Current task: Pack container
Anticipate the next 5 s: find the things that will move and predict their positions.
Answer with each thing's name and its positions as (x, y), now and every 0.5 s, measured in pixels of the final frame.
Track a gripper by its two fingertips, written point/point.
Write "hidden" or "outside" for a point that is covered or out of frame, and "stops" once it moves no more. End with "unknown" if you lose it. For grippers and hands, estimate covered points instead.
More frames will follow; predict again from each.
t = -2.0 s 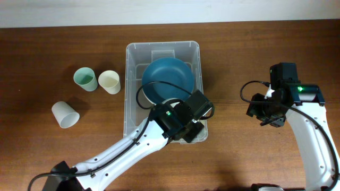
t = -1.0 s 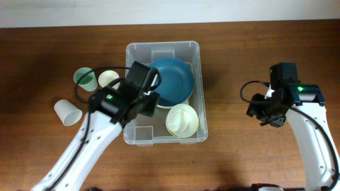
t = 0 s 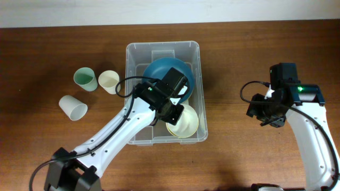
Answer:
grey cup: (73, 108) (72, 109) hidden hidden hidden hidden (70, 107) (72, 106) (75, 105) (87, 106) (129, 118)
robot's left gripper: (171, 114)/(171, 114) (170, 118)/(170, 118) (140, 92)/(159, 99) (53, 111)/(75, 106) (46, 117)/(67, 115) (56, 116)/(74, 119) (59, 112)/(77, 116) (59, 111)/(60, 111) (57, 112)/(58, 112) (74, 98)/(74, 98) (148, 114)/(149, 115)

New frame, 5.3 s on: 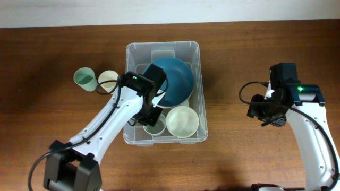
grey cup: (155, 125) (143, 129) (143, 128) (143, 128) (143, 128) (143, 128) (143, 128) (143, 128) hidden hidden hidden
green cup: (86, 79) (86, 79) hidden (86, 79) (83, 71) (115, 80) (145, 102) (137, 118) (136, 125) (141, 126) (141, 126)
robot's left gripper: (146, 122)/(146, 123) (133, 127)/(143, 130) (106, 74)/(127, 78) (62, 80)/(81, 75) (84, 86)/(85, 86) (108, 75)/(109, 75) (145, 121)/(146, 121) (131, 122)/(132, 122) (129, 121)/(130, 121) (123, 116)/(139, 120) (81, 72)/(99, 70)

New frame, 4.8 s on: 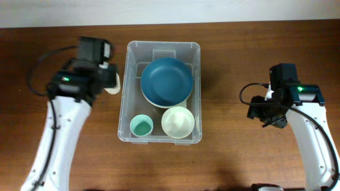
cream cup: (109, 82) (109, 82) (113, 82) (108, 79) (132, 114) (139, 122) (141, 124) stops
robot's left gripper: (94, 74)/(113, 75) (96, 79)/(111, 78) (106, 82)/(107, 82) (99, 81)/(99, 81) (122, 115)/(123, 115) (122, 117)/(139, 120) (118, 109)/(135, 111) (84, 101)/(101, 97) (86, 101)/(103, 97) (86, 101)/(103, 97) (67, 74)/(96, 69)
robot's right gripper: (250, 114)/(267, 120) (250, 114)/(267, 120) (250, 114)/(267, 120) (250, 114)/(268, 120) (250, 114)/(268, 120) (250, 114)/(268, 121) (250, 111)/(264, 115) (232, 65)/(232, 65) (200, 63)/(200, 63) (192, 63)/(192, 63) (221, 51)/(244, 52)

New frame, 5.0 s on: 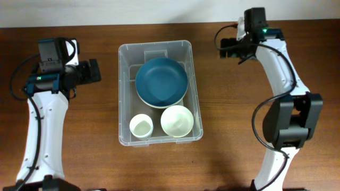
robot's left gripper: (67, 74)/(96, 69) (69, 80)/(97, 75) (67, 109)/(100, 105) (71, 130)/(103, 125) (71, 130)/(103, 126) (71, 130)/(104, 126) (71, 130)/(104, 126) (71, 130)/(104, 126) (82, 130)/(112, 128) (81, 121)/(111, 121) (81, 121)/(111, 121)
robot's right gripper: (221, 51)/(244, 52) (245, 47)/(273, 49) (258, 89)/(289, 94) (262, 126)/(294, 131) (260, 129)/(292, 133) (244, 112)/(274, 109) (238, 118)/(266, 114) stops

